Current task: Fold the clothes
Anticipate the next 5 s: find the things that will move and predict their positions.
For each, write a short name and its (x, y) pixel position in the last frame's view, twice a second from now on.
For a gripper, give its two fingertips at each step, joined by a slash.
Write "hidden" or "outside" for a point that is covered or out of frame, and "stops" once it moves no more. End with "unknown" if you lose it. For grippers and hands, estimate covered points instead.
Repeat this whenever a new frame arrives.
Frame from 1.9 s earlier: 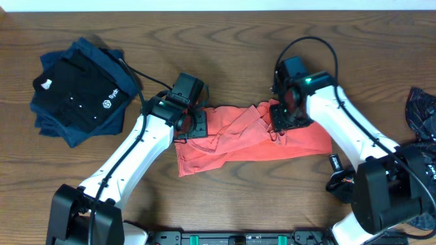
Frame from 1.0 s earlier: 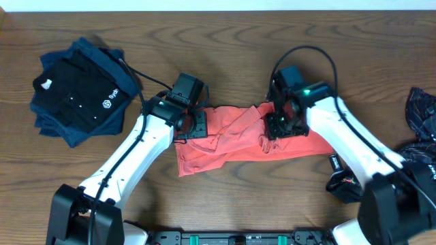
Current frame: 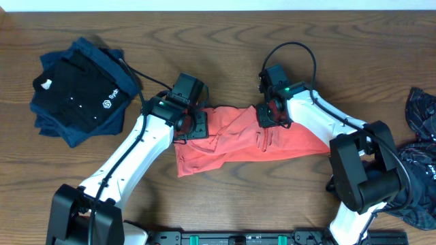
red shirt: (249, 137) (249, 137) (249, 137) (247, 137) (219, 125) (217, 116) (224, 116) (235, 121) (238, 124) (236, 123) (234, 122)
robot's left gripper: (184, 129)/(204, 129) (172, 129)/(196, 127) (178, 141)/(200, 138) (197, 141)/(198, 140) (168, 116)/(169, 116) (173, 102)/(174, 102) (223, 96)/(225, 96) (247, 108)/(250, 108) (252, 120)/(260, 122) (232, 104)/(249, 107) (199, 93)/(216, 92)
robot's right gripper: (262, 121)/(271, 119) (269, 98)/(301, 97) (275, 107)/(309, 105) (281, 112)/(316, 110) (312, 109)/(312, 109) (288, 124)/(288, 124) (280, 126)/(280, 126) (277, 127)/(277, 127) (276, 127)/(277, 127) (283, 130)/(288, 130) (273, 104)/(282, 103)

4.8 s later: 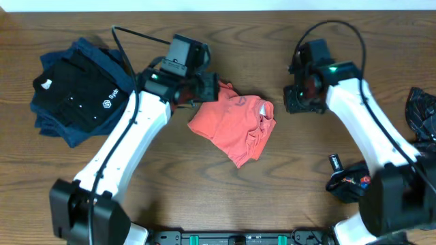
red shirt: (234, 122) (234, 122) (233, 122) (233, 122) (229, 128) (227, 131) (227, 131) (228, 130) (229, 130) (225, 131) (225, 131)
robot's left gripper: (201, 87)/(219, 87) (201, 102)/(217, 101) (197, 109)/(213, 109) (196, 113)/(212, 112) (188, 129)/(203, 128) (175, 103)/(202, 99) (175, 104)/(201, 100) (178, 121)/(196, 118) (174, 140)/(189, 138) (160, 133)/(187, 128) (181, 95)/(209, 98)
robot's right gripper: (287, 105)/(295, 104) (262, 105)/(269, 103) (258, 116)/(258, 116) (271, 111)/(271, 111) (289, 112)/(289, 112) (283, 107)/(290, 106) (257, 125)/(264, 123) (264, 113)/(264, 113) (271, 101)/(279, 100) (281, 116)/(293, 115) (278, 121)/(292, 121)

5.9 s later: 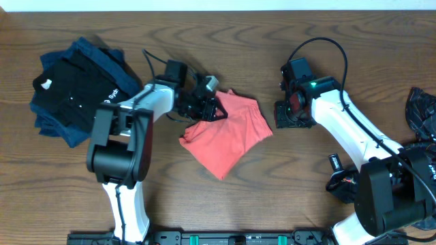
red shirt: (225, 132) (215, 131) (138, 67) (89, 70) (77, 84) (72, 87) stops
robot's left gripper: (220, 116)/(227, 117) (205, 111)/(206, 111) (124, 51)/(125, 50) (70, 61)/(71, 61) (33, 86)/(60, 67) (28, 71)/(58, 51) (80, 61)/(113, 47) (131, 123)/(164, 114) (123, 134)/(158, 126) (129, 132)/(166, 134) (145, 129)/(180, 135)
robot's right gripper: (278, 122)/(292, 122) (282, 122)/(297, 123) (285, 123)/(299, 123) (286, 123)/(300, 124) (287, 125)/(301, 125) (278, 126)/(310, 127) (275, 121)/(307, 123) (274, 111)/(305, 112) (301, 88)/(338, 91) (310, 114)/(347, 121) (320, 119)/(358, 129)

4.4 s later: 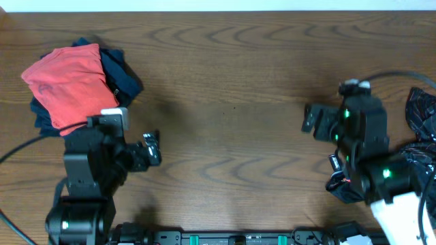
robot's left gripper: (121, 131)/(159, 131) (145, 129)/(180, 135) (145, 129)/(180, 135) (145, 129)/(180, 135) (145, 129)/(180, 135) (145, 129)/(180, 135) (145, 129)/(180, 135) (145, 129)/(180, 135) (130, 141)/(166, 145) (129, 135)/(164, 139) (128, 135)/(164, 140)
robot's right gripper: (307, 108)/(345, 114) (321, 118)/(358, 127) (320, 120)/(358, 130) (320, 121)/(357, 131) (326, 126)/(364, 131) (321, 131)/(360, 131) (313, 138)/(351, 134) stops

